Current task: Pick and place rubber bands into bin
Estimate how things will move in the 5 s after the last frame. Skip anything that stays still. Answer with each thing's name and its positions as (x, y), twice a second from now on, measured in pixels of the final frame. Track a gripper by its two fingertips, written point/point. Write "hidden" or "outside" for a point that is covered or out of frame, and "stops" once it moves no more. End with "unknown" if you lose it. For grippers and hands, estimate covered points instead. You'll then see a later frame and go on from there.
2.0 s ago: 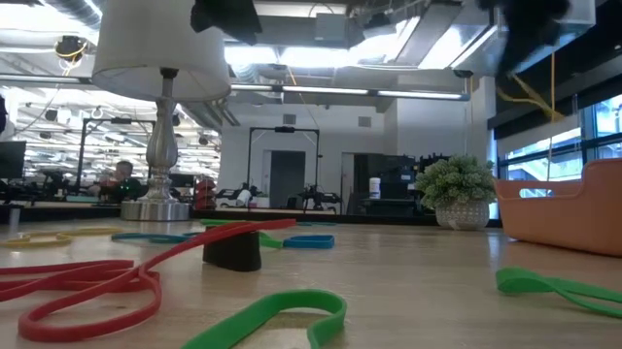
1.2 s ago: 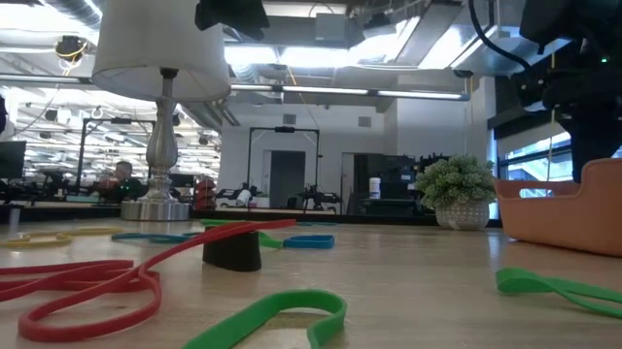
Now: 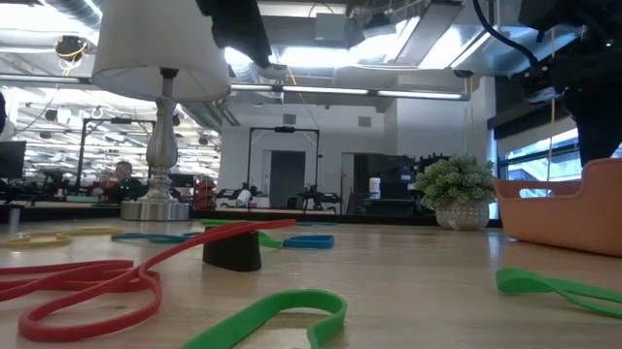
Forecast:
red rubber band: (63, 277) (63, 277) (63, 277) (64, 273) (154, 170) (258, 111) (321, 87) (369, 77) (387, 73) (489, 100) hidden
robot's left gripper: (266, 67)/(267, 59) (239, 139)/(241, 130) (85, 249)/(79, 251) (49, 298)/(49, 299) (168, 88)/(168, 88) (273, 29)/(273, 29) (362, 16)/(362, 16) (379, 4)/(379, 4) (372, 12)/(374, 8) (315, 12)/(318, 6) (278, 58)/(278, 54)
robot's right gripper: (592, 169)/(597, 172) (598, 170)/(592, 172) (581, 166)/(570, 168) (572, 163)/(562, 166) (558, 157)/(547, 162) (422, 10)/(412, 29) (358, 22)/(358, 44) (351, 29)/(352, 35) (360, 41)/(360, 41) (459, 68)/(459, 68) (560, 116)/(560, 116)

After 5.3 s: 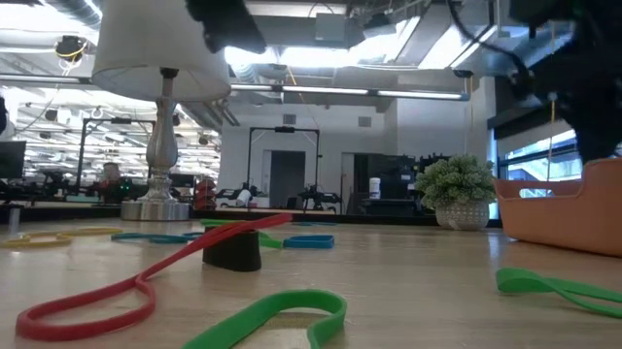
robot's left gripper: (263, 52)/(263, 48) (214, 58)/(214, 54) (211, 55)/(211, 51) (223, 31)/(223, 28) (203, 22)/(202, 19) (200, 19)/(198, 17) (189, 11)/(187, 8) outside outside outside outside
robot's right gripper: (596, 179)/(596, 179) (614, 178)/(620, 180) (615, 163)/outside (606, 4)/(602, 22) outside outside outside outside outside outside outside

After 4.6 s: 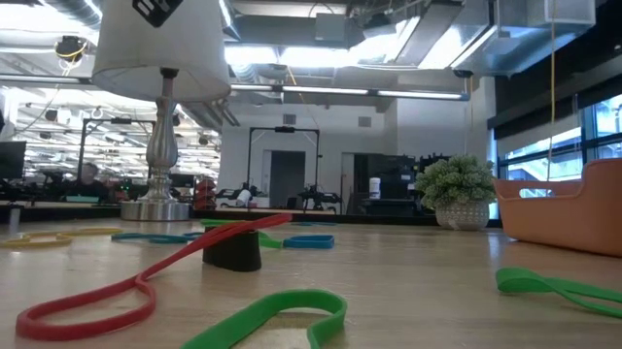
teal rubber band: hidden hidden hidden hidden (544, 102) (564, 153) (575, 184) hidden hidden hidden hidden
robot's left gripper: outside outside outside outside (196, 2)/(195, 0) (212, 25)/(212, 23) (217, 33)/(217, 32) (217, 33)/(217, 32) (204, 53)/(204, 53) (175, 40)/(175, 40) (140, 17)/(140, 17)
robot's right gripper: outside outside outside (591, 28)/(591, 28) (531, 45)/(531, 45) (574, 119)/(574, 119) (575, 180)/(577, 181) (556, 178)/(570, 183) (440, 55)/(440, 55) (361, 68)/(362, 68) (255, 132)/(258, 133)

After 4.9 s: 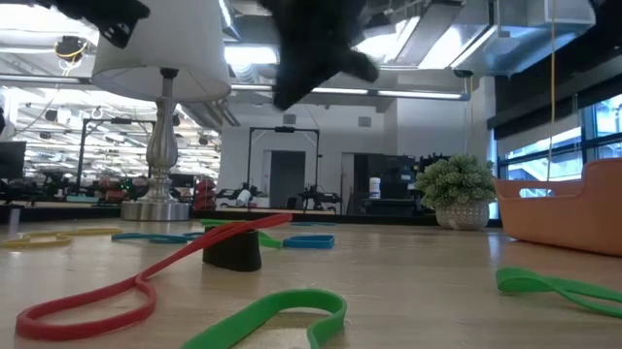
green rubber band: (260, 239) (260, 239) (260, 241) (255, 241) (255, 241) (255, 241) (259, 240) (281, 122) (427, 68) (566, 123) hidden
robot's left gripper: (148, 14)/(148, 14) (133, 16)/(132, 16) (132, 22)/(131, 22) (134, 56)/(134, 56) (138, 77)/(138, 77) (139, 78)/(139, 77) (139, 77)/(139, 77) (139, 77)/(139, 77) (153, 68)/(153, 68) (208, 80)/(208, 80) (236, 92)/(236, 92)
robot's right gripper: (276, 104)/(277, 105) (241, 204)/(256, 208) (255, 238)/(256, 238) (258, 116)/(258, 117) (249, 174)/(253, 175) (228, 218)/(238, 214) (248, 241)/(252, 241) (231, 142)/(232, 142) (424, 50)/(424, 50) (578, 142)/(578, 142) (613, 176)/(620, 177)

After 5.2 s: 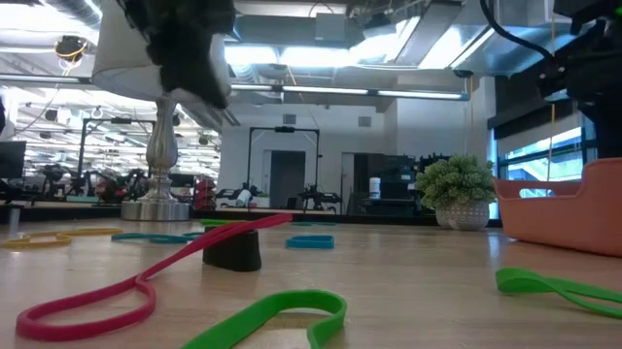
yellow rubber band: (59, 237) (59, 237) (59, 237) (89, 217) (118, 197) (204, 138) (273, 169) (277, 202) (266, 230) (264, 236) (266, 237)
robot's left gripper: (224, 108)/(224, 108) (90, 171)/(100, 172) (66, 207)/(85, 216) (63, 240)/(68, 244) (152, 164)/(152, 164) (230, 78)/(230, 78) (280, 33)/(280, 33) (252, 30)/(252, 30) (199, 19)/(199, 18) (158, 40)/(158, 40) (146, 64)/(146, 64)
robot's right gripper: (614, 176)/outside (609, 176)/(617, 176) (602, 174)/(611, 176) (600, 172)/(609, 176) (540, 103)/(544, 120) outside/(398, 8) outside/(311, 10) (269, 29)/(278, 39) (264, 62)/(270, 68) (258, 110)/(267, 117) (255, 218)/(269, 217)

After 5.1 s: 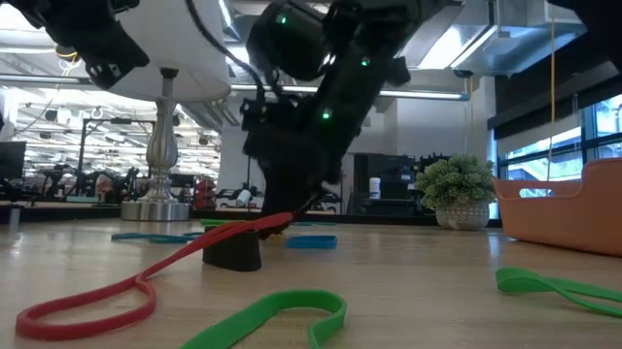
yellow rubber band: (266, 238) (283, 191) (352, 119) (491, 105) hidden hidden hidden hidden hidden hidden hidden
teal rubber band: (163, 238) (163, 238) (163, 238) (163, 238) (163, 238) (163, 238) (163, 238) (166, 227) (171, 210) (224, 116) (275, 26)
robot's left gripper: (146, 63)/(146, 62) (145, 63)/(145, 63) (139, 103)/(139, 103) (189, 118)/(189, 118) (187, 161)/(187, 161) (188, 161)/(188, 161) (173, 176)/(173, 175) (160, 243)/(144, 248) (168, 226)/(168, 226) (236, 64)/(236, 63) outside
robot's right gripper: (258, 235)/(271, 230) (267, 231)/(268, 230) (350, 91)/(350, 91) (508, 103)/(508, 103) (620, 203)/(620, 203) (615, 185)/(620, 189) (529, 82)/(533, 95) (524, 83)/(526, 96) (512, 72)/(514, 87) outside outside

